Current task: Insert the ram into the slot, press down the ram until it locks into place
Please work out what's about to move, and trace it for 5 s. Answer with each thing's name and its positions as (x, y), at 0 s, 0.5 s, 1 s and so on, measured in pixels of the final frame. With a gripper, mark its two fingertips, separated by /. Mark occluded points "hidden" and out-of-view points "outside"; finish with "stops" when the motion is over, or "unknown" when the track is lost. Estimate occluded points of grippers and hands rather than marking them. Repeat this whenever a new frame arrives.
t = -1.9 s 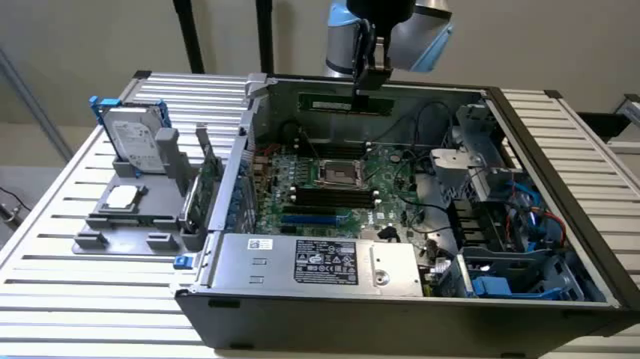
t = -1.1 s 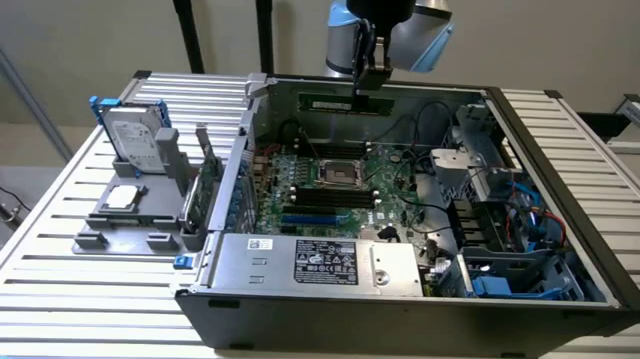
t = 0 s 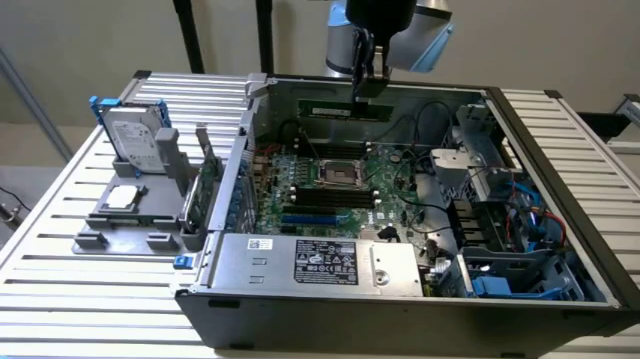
green RAM stick: (345, 111) (344, 117) (344, 123) (343, 130) (343, 137) (343, 145) (342, 152) (342, 158) (341, 163) (341, 168) (340, 173)
gripper: (360, 105)/(361, 106) (359, 111)/(360, 112) (358, 117)/(359, 118) (357, 123)/(358, 124) (357, 129)/(357, 131) (356, 136)/(356, 138) (356, 144)/(356, 145) (356, 150)/(356, 152) (355, 155)/(355, 156) (354, 159)/(354, 161) (353, 163)/(353, 165)

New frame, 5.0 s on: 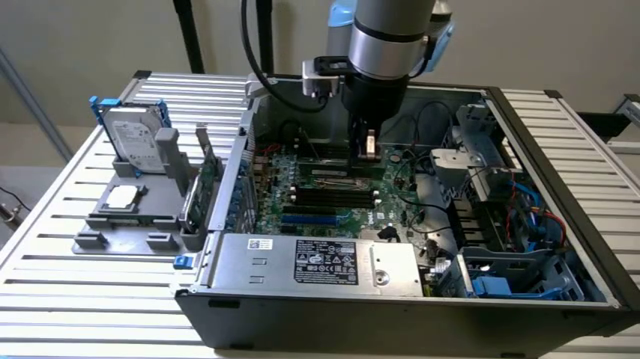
green RAM stick: (340, 173) (340, 176) (339, 180) (338, 184) (337, 188) (336, 191) stops
gripper: (353, 163)/(353, 165) (352, 167)/(352, 169) (351, 171)/(351, 173) (349, 175)/(350, 176) (347, 179)/(347, 180) (346, 182)/(346, 183) stops

